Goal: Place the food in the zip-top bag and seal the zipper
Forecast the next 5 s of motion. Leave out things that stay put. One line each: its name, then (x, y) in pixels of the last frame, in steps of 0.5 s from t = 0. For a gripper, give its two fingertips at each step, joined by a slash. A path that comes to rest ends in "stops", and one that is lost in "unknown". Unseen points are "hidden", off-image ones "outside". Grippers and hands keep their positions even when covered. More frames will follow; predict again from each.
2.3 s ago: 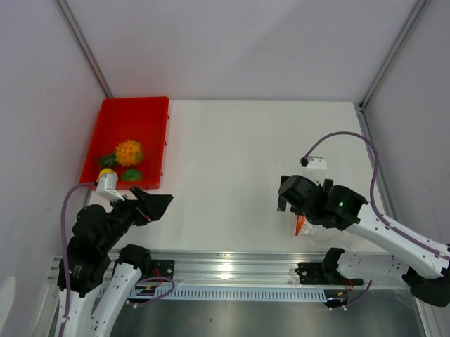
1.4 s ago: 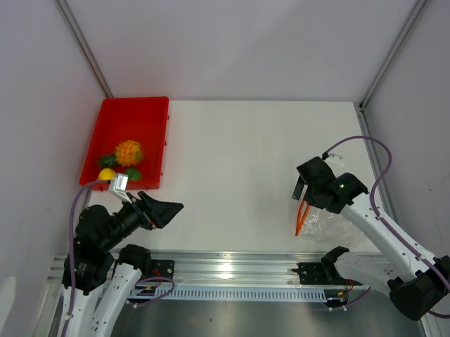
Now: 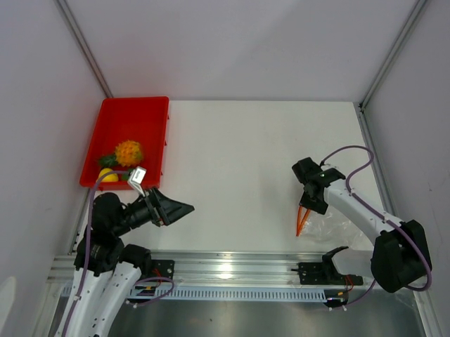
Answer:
clear zip-top bag with orange zipper: (328, 220) (314, 219) (299, 217) (283, 215) (268, 213) (268, 213) (268, 213) (275, 209) (288, 202) (287, 199) (279, 198)
robot's left gripper: (185, 206)/(193, 206) (189, 205)/(195, 205) (211, 209)/(216, 209) (229, 209)/(236, 209) (239, 211)/(247, 210) (247, 210)/(247, 210) (245, 213)/(245, 213) (244, 216)/(244, 216) (230, 220)/(230, 220) (230, 217)/(230, 217) (184, 182)/(194, 179)
robot's right gripper: (309, 207)/(319, 211) (310, 209)/(310, 209) (277, 200)/(277, 200) (261, 212)/(261, 212) (256, 212)/(256, 212) (257, 211)/(257, 211) (256, 210)/(260, 210) (258, 211)/(258, 211) (285, 196)/(285, 196) (293, 194)/(293, 194) (284, 190)/(284, 190)

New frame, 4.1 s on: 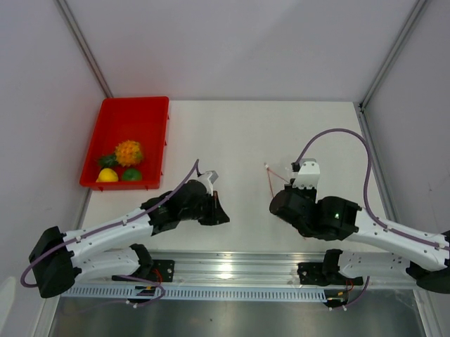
toy pineapple: (123, 155) (123, 155) (123, 155) (123, 155) (123, 155) (123, 155) (123, 152) (124, 148) (128, 138) (163, 132) (215, 159)
clear zip-top bag with orange zipper: (292, 200) (284, 199) (277, 198) (270, 197) (267, 197) (267, 197) (265, 197) (264, 197) (266, 194) (267, 192) (260, 198)
robot's left gripper: (228, 219)/(228, 219) (228, 208)/(228, 208) (166, 175)/(182, 167) (141, 168)/(152, 149) (124, 169)/(128, 148) (125, 169)/(125, 148) (123, 166)/(121, 144) (124, 159)/(123, 141) (126, 156)/(126, 139) (158, 141)/(166, 130) (209, 165)/(219, 163)
robot's right gripper: (292, 193)/(292, 193) (289, 194)/(289, 194) (279, 190)/(279, 190) (266, 193)/(266, 193) (263, 192)/(263, 192) (263, 194)/(263, 194) (260, 195)/(260, 195) (259, 195)/(259, 195) (260, 194)/(260, 194) (261, 188)/(261, 188) (253, 195)/(253, 195)

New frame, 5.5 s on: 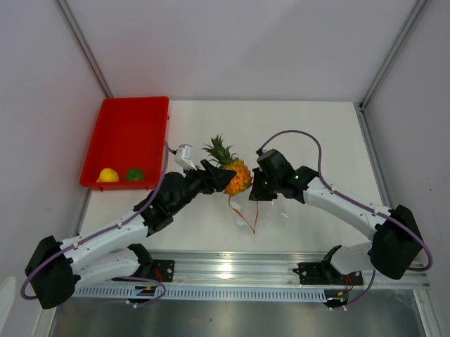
toy pineapple: (231, 168) (229, 183) (231, 185) (235, 186) (234, 188) (235, 188) (238, 188) (238, 188) (239, 182) (240, 182) (238, 188)
clear zip-top bag with orange zipper: (259, 204) (262, 201) (262, 209) (262, 217) (263, 219) (264, 220) (268, 221) (269, 221) (267, 218) (269, 214) (271, 210)
robot's left gripper: (221, 173)/(234, 172) (217, 186)/(234, 185) (218, 188)/(236, 187) (222, 190)/(240, 184) (221, 196)/(239, 190) (224, 192)/(242, 188) (226, 192)/(245, 188) (226, 193)/(245, 190) (226, 186)/(243, 185) (234, 186)/(250, 189) (231, 190)/(245, 195)
robot's right gripper: (250, 198)/(250, 198) (248, 188)/(248, 188) (247, 193)/(247, 193) (248, 208)/(248, 208) (249, 209)/(250, 209) (252, 209)/(257, 210) (255, 212)/(257, 212) (258, 213)/(258, 213) (251, 203)/(251, 203) (257, 204)/(257, 204) (261, 195)/(261, 195)

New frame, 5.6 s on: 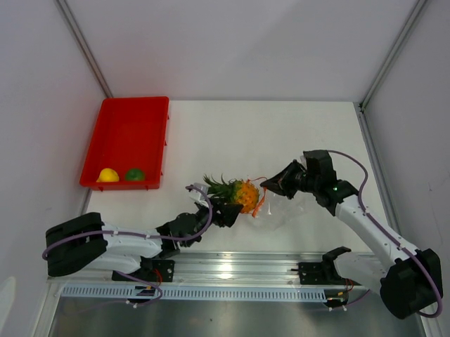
toy pineapple: (236, 194) (240, 193) (244, 190) (241, 177) (241, 190) (252, 204) (254, 206) (256, 206) stops
clear zip-top bag with orange zipper: (274, 205) (269, 197) (264, 188) (259, 176) (266, 196) (270, 207) (273, 209) (274, 209) stops
robot's left gripper: (228, 199)/(242, 204) (235, 203)/(248, 211) (236, 194)/(249, 201) (235, 183)/(252, 183) (227, 191)/(246, 195) (215, 203)/(230, 206) (230, 220)/(235, 220) (235, 216)/(237, 216) (233, 217)/(237, 216) (233, 213)/(235, 212) (234, 213)/(237, 212)
robot's right gripper: (262, 184)/(262, 184) (254, 188)/(254, 188) (250, 186)/(250, 186) (247, 180)/(247, 180) (251, 185)/(251, 185) (255, 190)/(255, 190) stops

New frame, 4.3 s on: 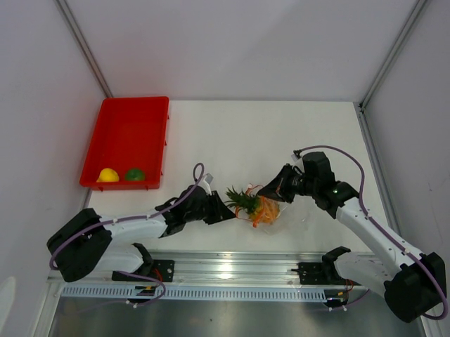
toy pineapple: (256, 206) (258, 207) (262, 205) (261, 203) (259, 196) (265, 190) (275, 194) (279, 192) (276, 199) stops
clear zip-top bag with orange zipper: (274, 210) (275, 211) (277, 212) (276, 213) (265, 204) (267, 196) (274, 196) (275, 193) (272, 197) stops
robot's left gripper: (232, 216)/(235, 215) (233, 214)/(235, 213) (240, 208)/(243, 207) (244, 207)/(244, 207) (241, 184)/(241, 184) (241, 181)/(241, 181) (250, 187)/(250, 187) (248, 188)/(248, 188) (226, 185)/(240, 191) (264, 184)/(279, 205) (272, 195)/(288, 208)
robot's right gripper: (258, 192)/(258, 192) (258, 193)/(258, 193) (258, 192)/(258, 192) (261, 193)/(261, 193) (273, 186)/(273, 186) (276, 178)/(276, 178) (277, 174)/(277, 174) (280, 171)/(280, 171) (280, 176)/(280, 176) stops

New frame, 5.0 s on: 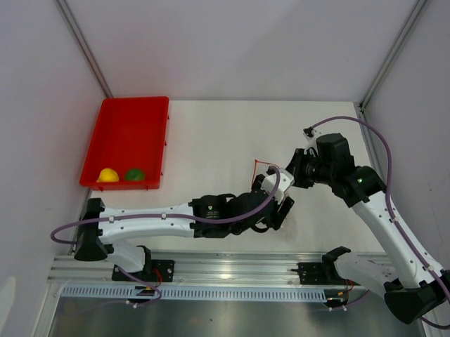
toy pineapple: (274, 199) (272, 200) (271, 201) (263, 219) (253, 220) (230, 206) (241, 209) (236, 207) (236, 205) (236, 202) (233, 201)
clear zip-top bag with orange zipper: (272, 198) (272, 198) (270, 200) (260, 214) (250, 214) (235, 203) (241, 204) (235, 202) stops
robot's left gripper: (272, 196)/(289, 210) (279, 202)/(286, 207) (276, 209)/(276, 209) (260, 193)/(260, 193) (256, 188)/(256, 188) (238, 179)/(238, 179) (247, 177)/(247, 177) (246, 175)/(246, 175) (245, 174)/(245, 174) (243, 175)/(243, 175) (225, 165)/(225, 165)
robot's right gripper: (278, 178)/(278, 178) (277, 179)/(277, 179) (275, 178)/(284, 180) (284, 188)/(299, 191) (278, 198)/(290, 200) (271, 191)/(281, 192) (262, 204)/(272, 203) (259, 223)/(270, 220) (263, 220)/(271, 218) (269, 219)/(269, 219) (273, 224)/(273, 224)

